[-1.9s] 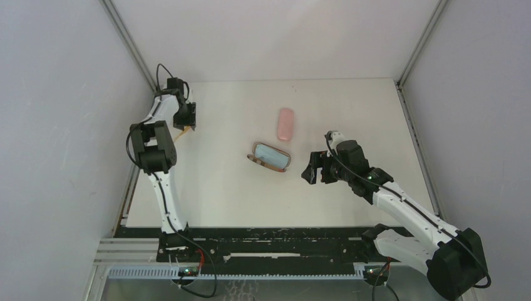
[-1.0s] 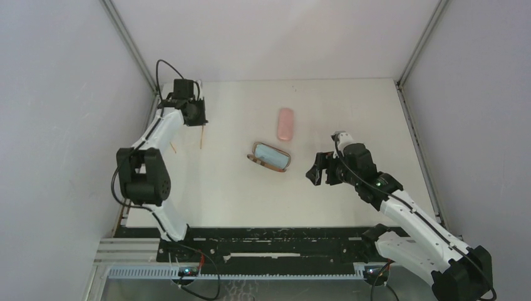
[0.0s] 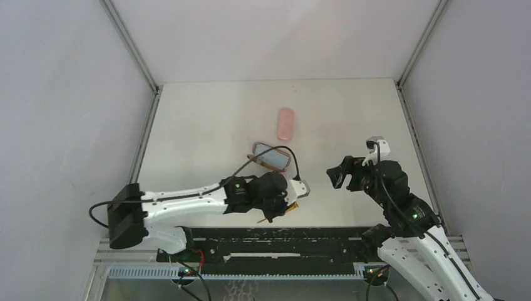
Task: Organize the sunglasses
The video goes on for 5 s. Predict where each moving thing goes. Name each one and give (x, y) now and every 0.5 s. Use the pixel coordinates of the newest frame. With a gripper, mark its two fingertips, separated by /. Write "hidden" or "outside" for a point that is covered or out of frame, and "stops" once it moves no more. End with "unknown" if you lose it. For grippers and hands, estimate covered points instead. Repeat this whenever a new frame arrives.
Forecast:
orange sunglasses: (278, 198) (285, 194) (288, 195) stops
left gripper: (275, 217)/(270, 219) (284, 216)/(280, 218) (287, 214)/(282, 217) (279, 202)/(273, 205) (256, 180)/(250, 180) (248, 172)/(243, 170) stops
right gripper: (327, 172)/(337, 188) (334, 177)/(342, 193) (337, 178)/(345, 193) (330, 177)/(337, 193) (309, 176)/(314, 194) (298, 177)/(304, 194) (295, 177)/(302, 192) (295, 178)/(302, 192) (295, 181)/(300, 194) stops

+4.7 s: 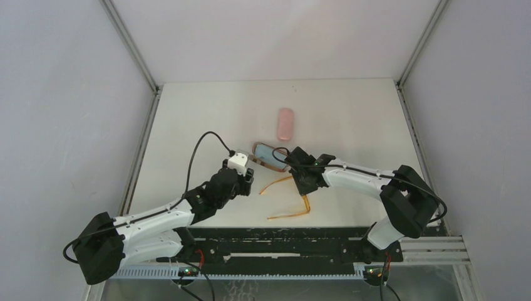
orange sunglasses: (290, 197) (290, 196) (284, 199) (276, 198) (279, 194) (293, 184) (307, 174) (312, 170) (310, 173) (303, 180) (303, 182)
left gripper: (253, 174)/(247, 172) (250, 168)/(244, 167) (244, 162)/(239, 161) (248, 169)/(242, 168) (258, 172)/(252, 170) (260, 171)/(253, 169) (262, 169)/(255, 167) (268, 170)/(261, 168) (278, 173)/(272, 170) (291, 167)/(285, 164) (293, 167)/(287, 164)
right gripper: (296, 183)/(302, 194) (297, 186)/(302, 194) (294, 191)/(298, 199) (288, 192)/(292, 199) (288, 189)/(292, 196) (301, 180)/(304, 186) (314, 171)/(315, 176) (318, 168)/(318, 172) (314, 170)/(315, 174) (305, 177)/(306, 181) (302, 180)/(304, 184)

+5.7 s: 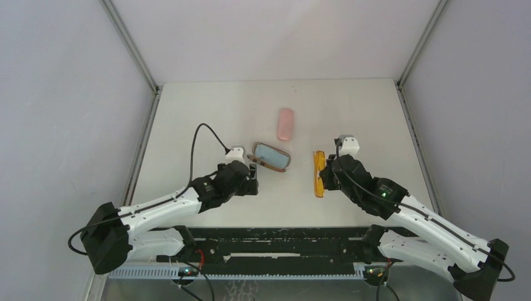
orange sunglasses: (319, 174) (318, 172) (317, 169) (313, 167) (302, 160) (288, 149) (282, 144) (285, 144) (285, 149) (282, 150) (281, 151)
left gripper: (256, 166)/(251, 165) (251, 161)/(246, 158) (252, 150)/(247, 145) (256, 147)/(250, 137) (260, 149)/(253, 133) (264, 150)/(255, 130) (262, 150)/(253, 128) (266, 150)/(255, 126) stops
right gripper: (320, 172)/(321, 176) (318, 170)/(319, 174) (318, 167)/(319, 171) (314, 166)/(314, 170) (302, 158)/(303, 161) (289, 146)/(289, 150) (283, 141)/(284, 145) (285, 142)/(285, 145) (285, 147)/(286, 150) (282, 149)/(283, 152) (281, 150)/(281, 153)

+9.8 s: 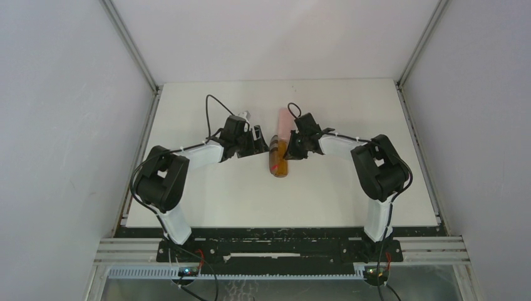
right gripper: (283, 156)/(285, 160) (284, 156)/(287, 160) (285, 156)/(288, 160) (286, 156)/(289, 160) (286, 156)/(289, 160) (286, 156)/(289, 160) (286, 156)/(289, 160) (289, 155)/(292, 159) (293, 154)/(295, 157) (295, 153)/(297, 157) (292, 157)/(294, 160)

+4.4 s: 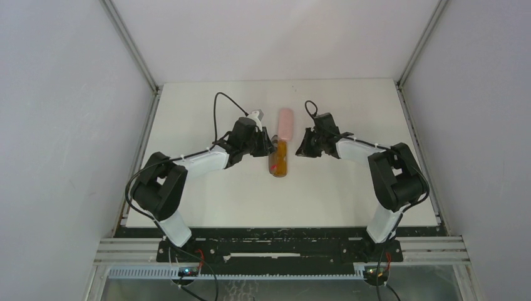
plaid glasses case with blue lining: (278, 156) (278, 156) (278, 156) (278, 156) (278, 156) (279, 157) (279, 158) (280, 158) (280, 158) (276, 154) (263, 140)
left gripper: (275, 150)/(265, 128) (275, 149)/(265, 128) (276, 149)/(266, 127) (277, 149)/(268, 127) (278, 148)/(270, 127) (280, 151)/(273, 128) (281, 153)/(276, 129) (283, 155)/(280, 131) (288, 161)/(292, 137) (284, 162)/(289, 137) (270, 149)/(274, 124)
right gripper: (295, 153)/(298, 156) (292, 157)/(295, 160) (289, 159)/(292, 162) (287, 158)/(290, 161) (288, 158)/(290, 161) (292, 154)/(296, 158) (297, 151)/(301, 155) (303, 148)/(308, 153) (315, 151)/(321, 161) (320, 153)/(327, 166) (321, 154)/(328, 168)

